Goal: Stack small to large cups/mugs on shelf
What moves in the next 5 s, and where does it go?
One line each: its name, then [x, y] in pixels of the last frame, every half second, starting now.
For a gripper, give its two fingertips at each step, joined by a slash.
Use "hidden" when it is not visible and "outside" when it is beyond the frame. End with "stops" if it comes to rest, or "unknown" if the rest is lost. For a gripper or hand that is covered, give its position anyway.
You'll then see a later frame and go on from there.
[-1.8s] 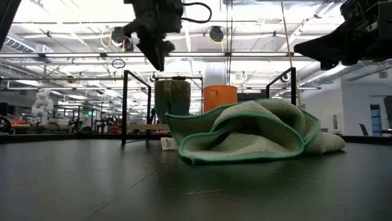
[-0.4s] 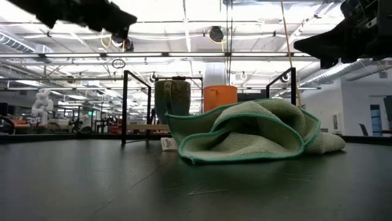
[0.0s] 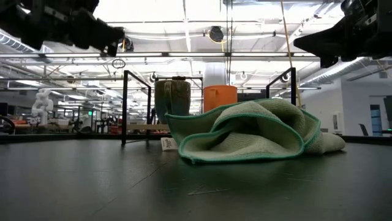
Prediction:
left gripper: [124, 29]/[115, 55] [114, 30]/[106, 50] [97, 40]/[89, 61] [93, 42]/[89, 66] [92, 43]/[88, 70] [91, 45]/[88, 73] stops
right gripper: [293, 42]/[294, 45] [293, 39]/[294, 42] [298, 36]/[298, 39] [298, 35]/[300, 38] [310, 28]/[315, 17] [321, 24]/[331, 0] [330, 28]/[349, 0] [338, 32]/[366, 0] [346, 37]/[377, 1] [351, 45]/[365, 4] [356, 52]/[355, 7]

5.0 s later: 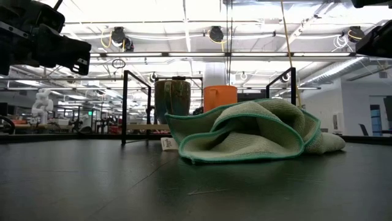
clear glass mug: hidden hidden hidden hidden hidden [345, 47] [280, 24] [247, 26] [252, 44] [253, 55] [253, 72]
left gripper: [91, 46]/[88, 74] [91, 46]/[88, 74] [91, 47]/[87, 74] [91, 50]/[87, 76] [90, 53]/[86, 77] [89, 56]/[86, 79] [89, 58]/[85, 80] stops
right gripper: [356, 52]/[355, 7] [353, 55]/[355, 11] [350, 56]/[355, 17] [335, 50]/[351, 17] [319, 45]/[346, 18] [298, 34]/[328, 17] [270, 16]/[290, 13] [250, 23]/[265, 22] [254, 44]/[261, 39] [256, 54]/[261, 49] [257, 69]/[260, 65]

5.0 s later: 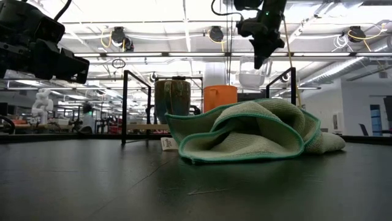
clear glass mug: [253, 72] [253, 77] [253, 87] [255, 91] [257, 95] [257, 100] [255, 104] [254, 106] stops
right gripper: [257, 69]/[260, 65] [257, 74]/[261, 69] [258, 84]/[261, 79] [260, 87]/[264, 83] [263, 90]/[266, 87] [263, 95]/[267, 92] [260, 99]/[267, 97] [259, 101]/[268, 98] stops

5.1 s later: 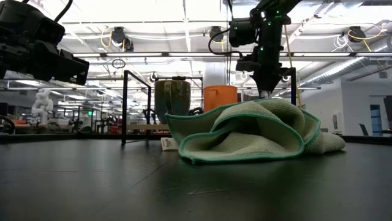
left gripper: [89, 63]/[85, 84] [89, 63]/[84, 85] [89, 63]/[84, 86] [89, 59]/[85, 83] [91, 49]/[87, 74] [97, 42]/[88, 66] [94, 48]/[87, 72] [91, 55]/[85, 80] [90, 61]/[84, 83] [91, 66]/[84, 83] [93, 71]/[84, 83]
right gripper: [260, 102]/[269, 99] [260, 102]/[269, 99] [254, 96]/[269, 97] [261, 69]/[267, 71] [273, 37]/[275, 39] [290, 30]/[292, 33] [302, 46]/[303, 49] [307, 58]/[308, 61] [306, 54]/[307, 58] [301, 45]/[302, 49] [303, 46]/[304, 49]

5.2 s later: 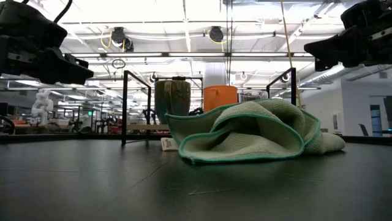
left gripper: [94, 74]/[84, 83] [93, 60]/[86, 75] [93, 52]/[88, 71] [93, 52]/[87, 72] [93, 52]/[87, 73] [93, 55]/[87, 74] [92, 58]/[86, 76] stops
right gripper: [304, 46]/[304, 50] [305, 46]/[306, 50] [306, 46]/[306, 50] [305, 45]/[306, 49] [305, 44]/[306, 48] [297, 43]/[298, 47] [279, 53]/[280, 56] [267, 57]/[268, 60] [268, 63]/[269, 66] [272, 77]/[274, 79] [275, 89]/[277, 92]

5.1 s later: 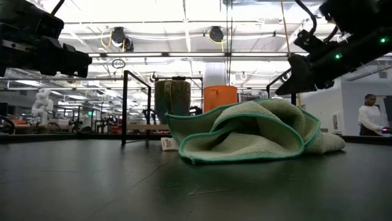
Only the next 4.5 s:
left gripper: [92, 58]/[86, 77] [92, 58]/[86, 77] [92, 58]/[86, 76] [92, 60]/[86, 77] [92, 61]/[86, 78] [91, 58]/[86, 76] [91, 54]/[87, 71] [93, 51]/[88, 68] [91, 47]/[88, 66] [99, 54]/[89, 69]
right gripper: [275, 91]/[277, 95] [273, 96]/[276, 99] [269, 95]/[272, 98] [265, 96]/[268, 98] [262, 96]/[265, 98] [268, 79]/[270, 82] [278, 52]/[279, 56] [288, 45]/[289, 49] [300, 36]/[300, 39] [300, 40]/[301, 43]

